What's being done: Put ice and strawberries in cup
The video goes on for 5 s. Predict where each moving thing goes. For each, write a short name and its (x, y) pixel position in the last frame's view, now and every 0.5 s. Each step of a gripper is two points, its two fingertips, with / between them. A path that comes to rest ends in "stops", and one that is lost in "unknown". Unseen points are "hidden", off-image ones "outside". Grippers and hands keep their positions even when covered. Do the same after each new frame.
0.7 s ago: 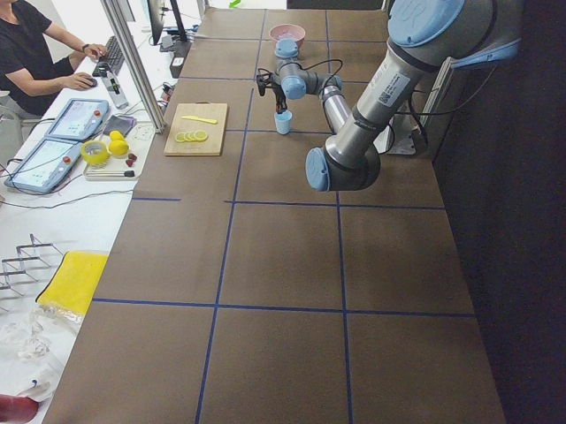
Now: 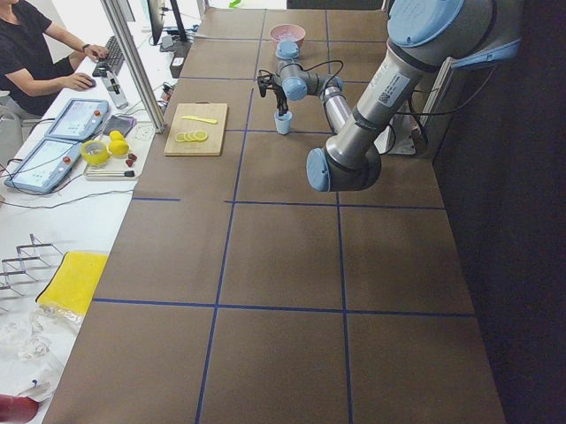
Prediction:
robot's left gripper: (281, 116)/(280, 110) (281, 116)/(280, 108) (281, 129)/(281, 120) (275, 167)/(281, 156) (250, 258)/(263, 239) (253, 318)/(261, 291) (255, 324)/(258, 297) (262, 320)/(262, 288) (269, 319)/(269, 285) (270, 314)/(271, 281) (270, 313)/(272, 280)

